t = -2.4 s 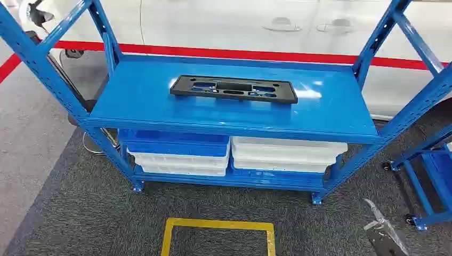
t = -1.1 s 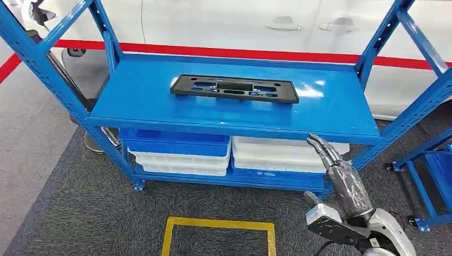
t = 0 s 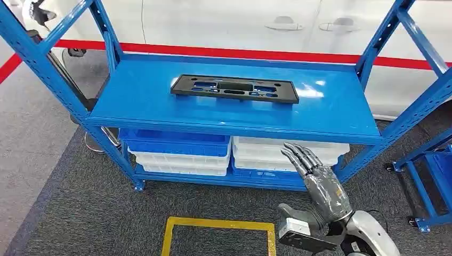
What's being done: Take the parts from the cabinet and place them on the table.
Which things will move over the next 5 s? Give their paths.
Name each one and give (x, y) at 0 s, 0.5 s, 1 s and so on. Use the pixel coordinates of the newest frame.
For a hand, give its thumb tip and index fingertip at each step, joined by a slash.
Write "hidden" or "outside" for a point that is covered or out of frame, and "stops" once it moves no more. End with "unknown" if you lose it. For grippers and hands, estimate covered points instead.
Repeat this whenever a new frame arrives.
black license plate holder: (234, 88) (234, 88) (233, 91) (225, 96) (226, 102) (225, 108) (229, 114) (228, 121) (230, 129) (228, 138) (231, 147)
right robot hand: (279, 206)/(281, 150) (274, 208)/(276, 153) (271, 211)/(272, 157) (270, 213)/(271, 159) (267, 216)/(269, 161) (265, 216)/(266, 161) (263, 216)/(265, 161) (261, 215)/(263, 159) (259, 213)/(261, 158) (258, 213)/(260, 157) (256, 212)/(259, 157)

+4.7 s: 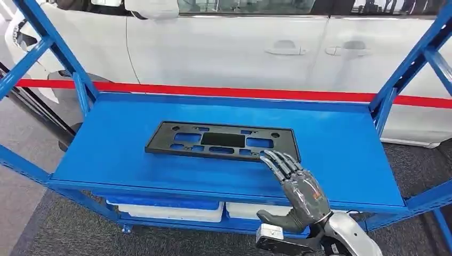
black license plate holder: (224, 142) (235, 151) (229, 160) (232, 163) (233, 163) (233, 163) (233, 163) (233, 163) (233, 163) (235, 164) (239, 164)
right robot hand: (257, 213)/(260, 157) (255, 212)/(258, 157) (252, 213)/(256, 157) (249, 214)/(250, 161) (250, 216)/(244, 165) (251, 212)/(241, 164) (240, 201)/(230, 155) (241, 197)/(232, 155) (252, 191)/(244, 155) (259, 184)/(251, 158) (262, 179)/(254, 161)

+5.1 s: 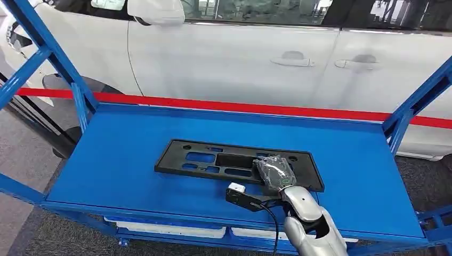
black license plate holder: (240, 164) (240, 164) (238, 153) (226, 143) (219, 140) (222, 138) (244, 141) (265, 146) (258, 143) (256, 140) (253, 133)
right robot hand: (262, 178)/(254, 162) (262, 178)/(254, 162) (263, 170)/(255, 153) (253, 162)/(245, 145) (247, 159)/(238, 141) (252, 158)/(244, 140) (273, 163)/(266, 144) (293, 169)/(286, 149) (288, 166)/(280, 147) (287, 162)/(279, 143) (284, 155)/(276, 136)

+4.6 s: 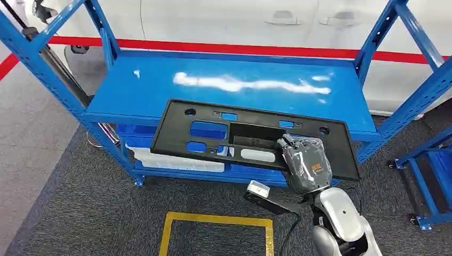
black license plate holder: (256, 139) (252, 132) (249, 122) (248, 117) (248, 115) (247, 114) (247, 111) (248, 111) (249, 110) (249, 110) (243, 111)
right robot hand: (287, 161)/(278, 142) (284, 154)/(275, 135) (282, 143)/(273, 125) (281, 137)/(272, 119) (280, 136)/(271, 117) (279, 134)/(270, 115) (280, 131)/(270, 113) (280, 130)/(271, 112) (280, 130)/(271, 112) (280, 130)/(271, 111) (274, 131)/(265, 113)

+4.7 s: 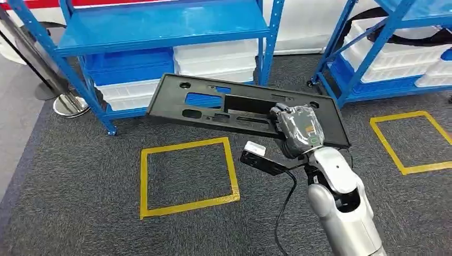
black license plate holder: (249, 110) (239, 113) (229, 116) (225, 117) (221, 120) (214, 126) (225, 136) (248, 148) (255, 148) (245, 149) (244, 155)
right robot hand: (280, 129)/(271, 111) (269, 132)/(260, 114) (259, 134)/(249, 116) (254, 135)/(245, 118) (251, 138)/(242, 120) (246, 144)/(237, 126) (257, 155)/(248, 137) (280, 170)/(270, 151) (284, 169)/(276, 151) (274, 169)/(265, 151) (272, 175)/(263, 157)

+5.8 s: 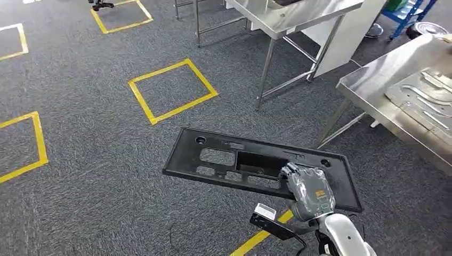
black license plate holder: (263, 168) (271, 164) (273, 164) (275, 162) (276, 160) (276, 157) (278, 153) (278, 148) (279, 144) stops
right robot hand: (290, 190)/(281, 171) (297, 187)/(289, 168) (299, 187)/(291, 168) (301, 185)/(293, 166) (302, 182)/(294, 163) (302, 180)/(293, 161) (303, 176)/(294, 157) (304, 171)/(295, 151) (304, 167)/(296, 148) stops

